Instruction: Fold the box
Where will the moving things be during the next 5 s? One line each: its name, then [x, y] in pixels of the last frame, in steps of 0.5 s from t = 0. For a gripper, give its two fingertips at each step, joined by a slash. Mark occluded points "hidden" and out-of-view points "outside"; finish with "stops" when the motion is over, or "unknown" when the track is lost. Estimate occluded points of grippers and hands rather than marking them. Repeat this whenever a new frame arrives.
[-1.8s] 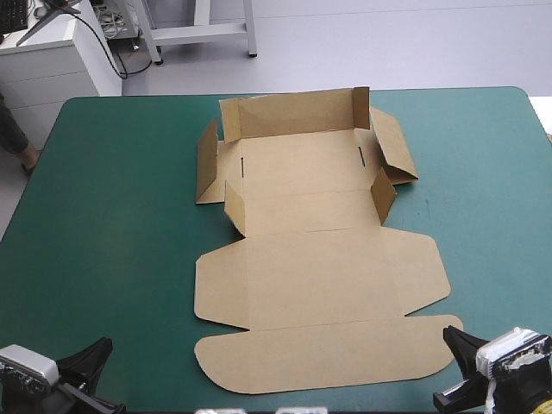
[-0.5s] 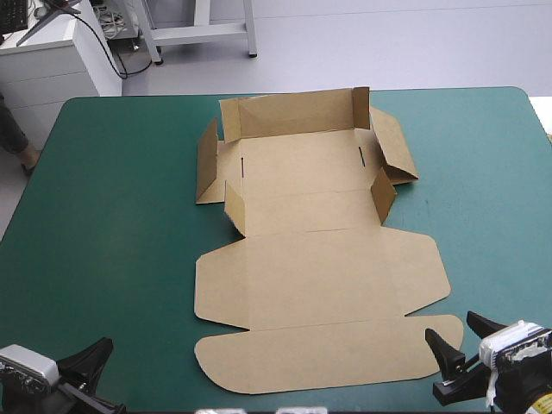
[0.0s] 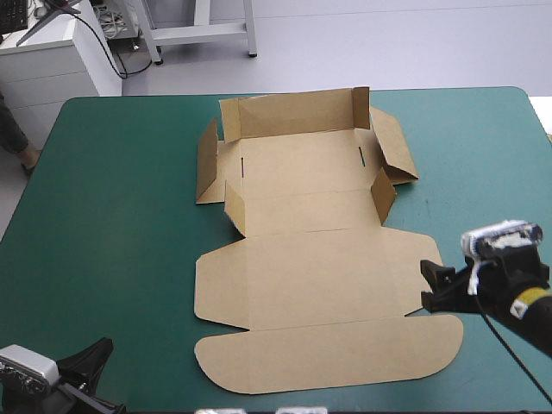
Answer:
brown cardboard box: [318, 243] [318, 243] [318, 243] [320, 243] [331, 245] [337, 255] [319, 270] [301, 285] stops
right gripper: [423, 261]/[461, 253] [390, 190]/[418, 183] [382, 196]/[405, 189] [378, 200]/[393, 196] [378, 196]/[385, 193] [365, 193]/[370, 188] [335, 203]/[339, 197] [306, 213]/[307, 206] [297, 213]/[297, 202] [298, 208]/[298, 190] [334, 214]/[339, 193]

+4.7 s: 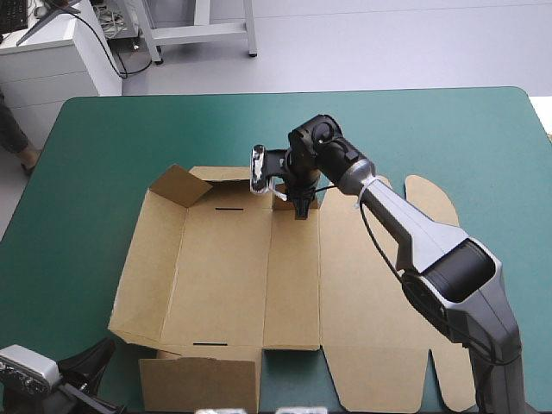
left gripper: [107, 338]/[114, 342] [107, 338]/[114, 342] [107, 338]/[114, 342] [107, 338]/[114, 341] [114, 329]/[122, 332] [131, 306]/[141, 307] [148, 284]/[161, 283] [151, 269]/[165, 268] [132, 268]/[147, 271] [132, 280]/[153, 280] [142, 290]/[157, 287]
right gripper: [298, 207]/[298, 186] [349, 218]/[357, 196] [401, 228]/[416, 206] [436, 269]/[451, 253] [442, 328]/[448, 324] [440, 333]/[446, 328] [438, 338]/[444, 333] stops

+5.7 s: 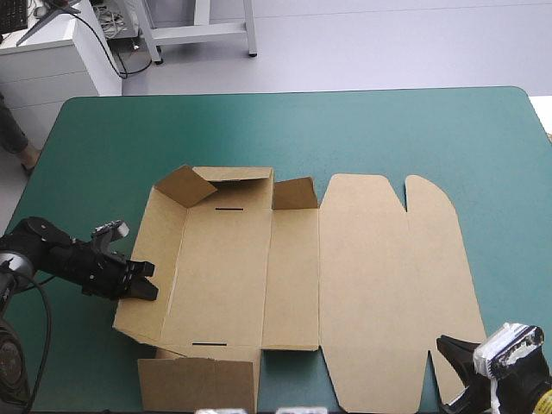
brown cardboard box: [298, 286] [307, 267] [328, 271] [256, 286] [269, 294] stops
left gripper: [149, 296]/[158, 294] [167, 234]/[174, 230] [230, 168]/[233, 174] [229, 165]/[229, 171] [226, 187]/[228, 193] [224, 198]/[225, 204] [224, 199]/[226, 206] [226, 199]/[228, 206] [226, 201]/[228, 208] [228, 206]/[229, 213] [228, 209]/[229, 216]
right gripper: [437, 341]/[442, 336] [437, 341]/[442, 336] [437, 341]/[442, 336] [437, 341]/[442, 336] [438, 340]/[443, 336] [438, 333]/[453, 326] [436, 317]/[475, 305] [428, 290]/[468, 284] [421, 222]/[463, 219] [397, 159]/[435, 156] [376, 151]/[408, 147]

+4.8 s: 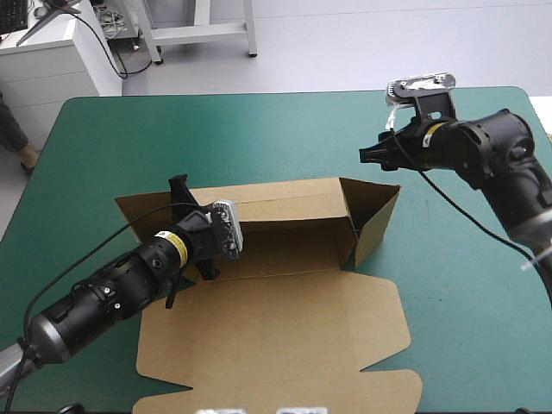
brown cardboard box: [270, 297] [270, 298] [267, 302] [264, 305] [264, 305] [263, 302] [260, 302] [258, 302] [257, 301] [260, 298] [261, 297]
right gripper: [380, 137]/[414, 134] [372, 166]/[402, 162] [371, 189]/[399, 187] [372, 209]/[399, 207] [380, 202]/[405, 200] [389, 193]/[411, 193] [378, 247]/[395, 247] [353, 270]/[366, 268] [332, 262]/[342, 258] [319, 249]/[329, 246] [316, 241]/[334, 237]

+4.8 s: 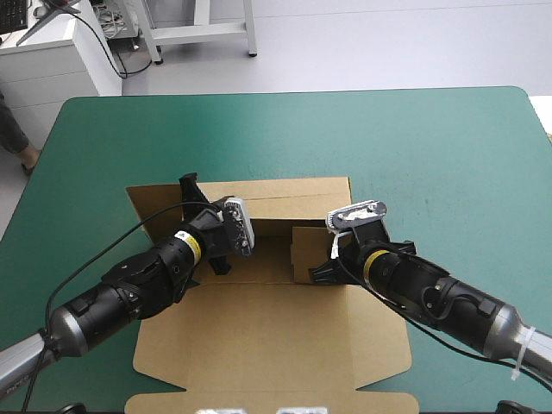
brown cardboard box: [261, 297] [261, 297] [261, 297] [267, 299] [281, 305] [267, 290] [275, 286] [296, 281] [312, 271] [313, 274] [313, 276]
left gripper: [235, 205]/[237, 212] [235, 205]/[237, 212] [234, 206]/[236, 213] [235, 214]/[238, 226] [237, 232]/[242, 254] [232, 218]/[244, 244] [175, 178]/[201, 199] [114, 203]/[146, 212] [67, 258]/[101, 255] [82, 287]/[116, 287] [74, 289]/[105, 290]
right gripper: [317, 244]/[328, 241] [313, 237]/[344, 232] [319, 236]/[349, 230] [329, 232]/[348, 227] [334, 221]/[347, 217] [326, 201]/[336, 199] [329, 192]/[338, 190] [345, 187]/[354, 185] [362, 182]/[370, 180] [358, 190]/[369, 187] [353, 171]/[383, 166]

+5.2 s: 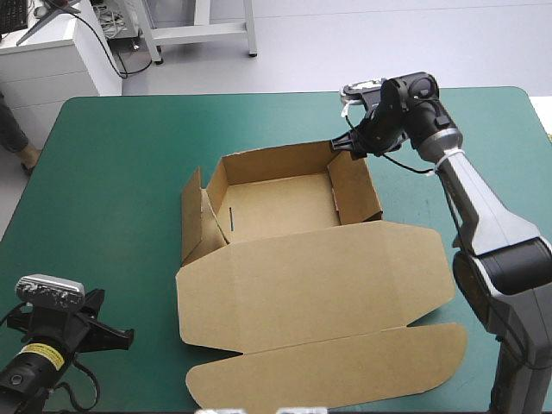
brown cardboard box: [313, 277] [313, 277] [313, 277] [318, 267] [325, 254] [338, 232] [344, 222] [348, 214] stops
left gripper: [72, 290]/[103, 291] [72, 290]/[103, 291] [72, 290]/[103, 291] [72, 290]/[103, 291] [72, 290]/[103, 291] [72, 285]/[105, 286] [76, 261]/[115, 264] [86, 235]/[127, 242] [119, 205]/[144, 218] [156, 181]/[167, 196] [191, 173]/[198, 184]
right gripper: [354, 159]/[385, 154] [367, 145]/[397, 140] [353, 189]/[384, 181] [362, 184]/[386, 178] [377, 169]/[391, 165] [398, 150]/[407, 147] [409, 142]/[418, 139] [416, 136]/[426, 133] stops

